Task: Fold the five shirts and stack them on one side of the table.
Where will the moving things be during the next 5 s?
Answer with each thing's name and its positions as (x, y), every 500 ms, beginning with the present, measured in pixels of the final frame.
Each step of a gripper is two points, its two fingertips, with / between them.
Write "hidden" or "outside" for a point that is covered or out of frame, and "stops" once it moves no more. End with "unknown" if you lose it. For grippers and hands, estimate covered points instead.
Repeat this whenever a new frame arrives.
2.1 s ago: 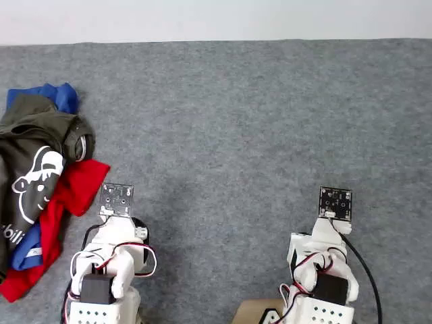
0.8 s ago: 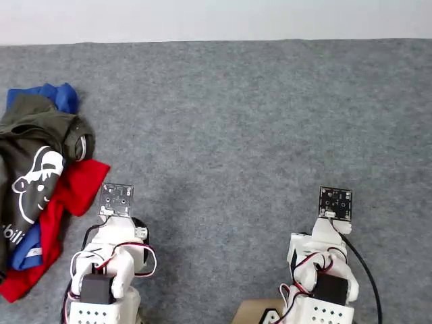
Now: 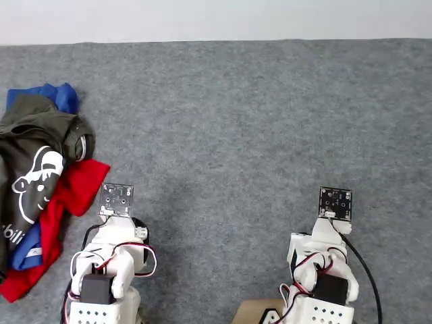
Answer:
left gripper: (124, 220)/(129, 220) (124, 220)/(129, 220) (124, 220)/(129, 220) (92, 199)/(98, 199) (60, 178)/(66, 178) (33, 149)/(43, 149) (18, 134)/(34, 136) (13, 134)/(34, 140) (10, 136)/(26, 143) (16, 134)/(24, 139) (31, 117)/(36, 120)

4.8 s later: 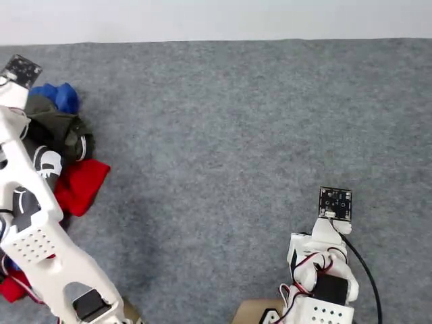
dark olive printed T-shirt: (34, 164) (39, 150) (73, 157) (138, 162) (157, 165) (158, 165) (182, 159) (190, 147) (174, 133) (160, 124) (144, 156)
left gripper: (20, 132)/(26, 135) (46, 95)/(51, 98) (137, 84)/(142, 88) (233, 120)/(238, 124) (237, 127)/(242, 131) (230, 120)/(235, 124) (244, 92)/(250, 96) (224, 57)/(231, 61) (170, 25)/(178, 28) (118, 1)/(127, 3) (72, 50)/(80, 51)
right gripper: (312, 236)/(317, 237) (312, 236)/(317, 237) (312, 236)/(317, 237) (312, 236)/(317, 237) (312, 236)/(317, 237) (304, 235)/(309, 236) (305, 226)/(311, 227) (317, 205)/(323, 205) (330, 178)/(337, 179) (330, 153)/(337, 152) (269, 157)/(274, 154)

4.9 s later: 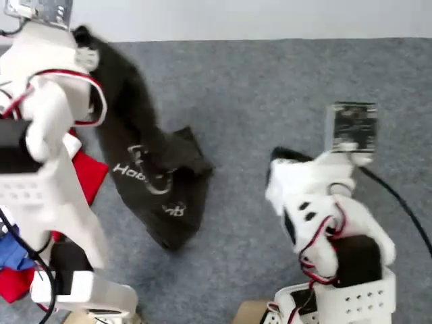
dark olive printed T-shirt: (145, 150) (138, 179) (140, 180) (141, 182) (141, 183) (140, 184) (150, 177) (172, 162) (202, 138) (203, 141) (166, 179)
left gripper: (75, 30)/(83, 30) (62, 133)/(69, 134) (71, 134)/(90, 137) (79, 135)/(112, 139) (129, 137)/(161, 146) (180, 142)/(200, 153) (194, 133)/(203, 140) (211, 101)/(217, 105) (200, 56)/(207, 60) (161, 60)/(168, 64) (102, 137)/(109, 141)
right gripper: (275, 151)/(280, 148) (246, 181)/(251, 178) (248, 182)/(253, 179) (250, 183)/(256, 180) (273, 186)/(278, 184) (299, 190)/(305, 189) (305, 195)/(311, 193) (304, 197)/(310, 195) (301, 202)/(307, 200) (299, 204)/(305, 202) (293, 200)/(299, 197)

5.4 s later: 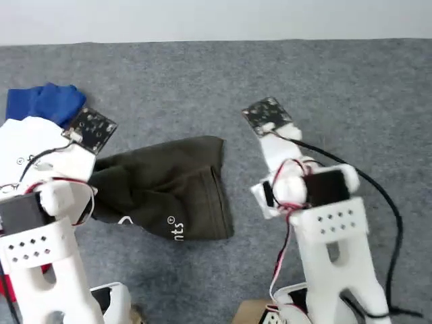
dark olive printed T-shirt: (162, 189) (160, 190) (157, 193) (155, 194) (155, 194) (155, 194) (155, 196) (157, 197) (157, 197) (157, 194) (157, 193)
left gripper: (88, 186)/(95, 190) (90, 198)/(96, 202) (86, 207)/(97, 212) (82, 209)/(97, 215) (80, 209)/(97, 216) (79, 209)/(98, 216) (79, 209)/(98, 216) (79, 209)/(99, 216) (79, 209)/(99, 216) (79, 209)/(99, 216) (79, 212)/(100, 219)
right gripper: (265, 193)/(273, 190) (226, 180)/(238, 174) (202, 174)/(217, 164) (194, 171)/(209, 161) (192, 172)/(207, 162) (192, 173)/(205, 164) (194, 175)/(206, 165) (205, 173)/(217, 163) (202, 176)/(211, 169) (207, 162)/(213, 157) (208, 158)/(214, 153)

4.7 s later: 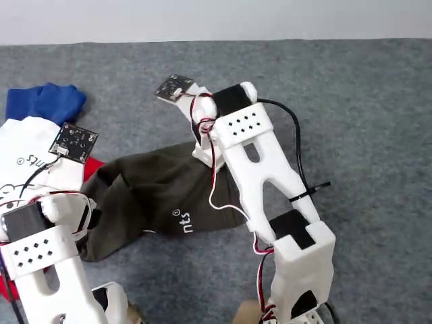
left gripper: (79, 209)/(99, 216) (79, 214)/(100, 222) (85, 212)/(107, 219) (100, 208)/(125, 216) (101, 209)/(126, 218) (101, 210)/(126, 219) (100, 210)/(124, 220) (97, 215)/(117, 225) (107, 228)/(130, 240) (119, 233)/(132, 243) (105, 211)/(113, 218)
right gripper: (209, 157)/(215, 152) (208, 159)/(214, 154) (209, 158)/(215, 153) (218, 175)/(225, 168) (209, 185)/(218, 177) (212, 176)/(220, 170) (215, 167)/(221, 162) (219, 171)/(224, 167) (219, 173)/(224, 169) (219, 176)/(224, 172) (223, 172)/(228, 168)

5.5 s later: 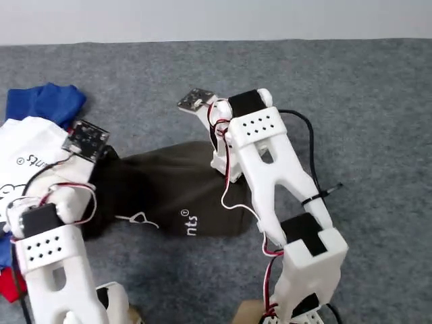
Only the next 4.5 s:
dark olive printed T-shirt: (158, 192) (143, 162) (128, 123) (148, 146) (167, 169) (185, 196) (200, 235) (201, 220) (200, 192) (199, 169)
left gripper: (90, 189)/(95, 192) (49, 143)/(55, 144) (22, 76)/(31, 76) (14, 110)/(21, 111) (6, 145)/(12, 146) (0, 172)/(4, 174) outside outside outside (15, 82)/(25, 91)
right gripper: (227, 169)/(232, 165) (242, 130)/(248, 126) (288, 103)/(294, 98) (331, 129)/(340, 126) (375, 156)/(385, 153) (412, 182)/(423, 181) (420, 207)/(430, 208) (415, 189)/(425, 186) (406, 159)/(418, 152) (398, 135)/(412, 124)

